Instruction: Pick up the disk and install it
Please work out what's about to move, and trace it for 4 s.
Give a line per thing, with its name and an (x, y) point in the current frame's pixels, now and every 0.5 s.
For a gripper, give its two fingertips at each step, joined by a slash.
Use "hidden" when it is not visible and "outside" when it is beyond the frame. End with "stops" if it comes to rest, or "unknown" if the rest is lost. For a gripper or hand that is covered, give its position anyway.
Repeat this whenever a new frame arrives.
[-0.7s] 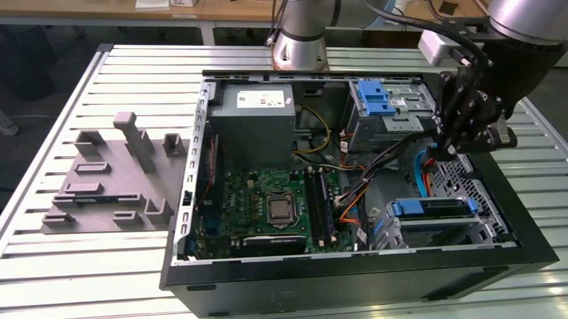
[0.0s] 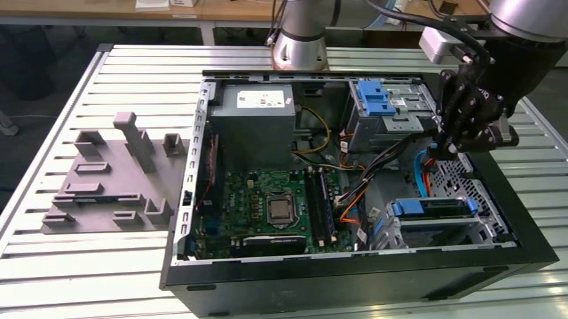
gripper: (439, 149)/(444, 157) (439, 149)/(444, 157) (440, 148)/(444, 156) (444, 142)/(449, 150) (444, 142)/(449, 150) (444, 141)/(449, 150) (443, 139)/(451, 152) stops

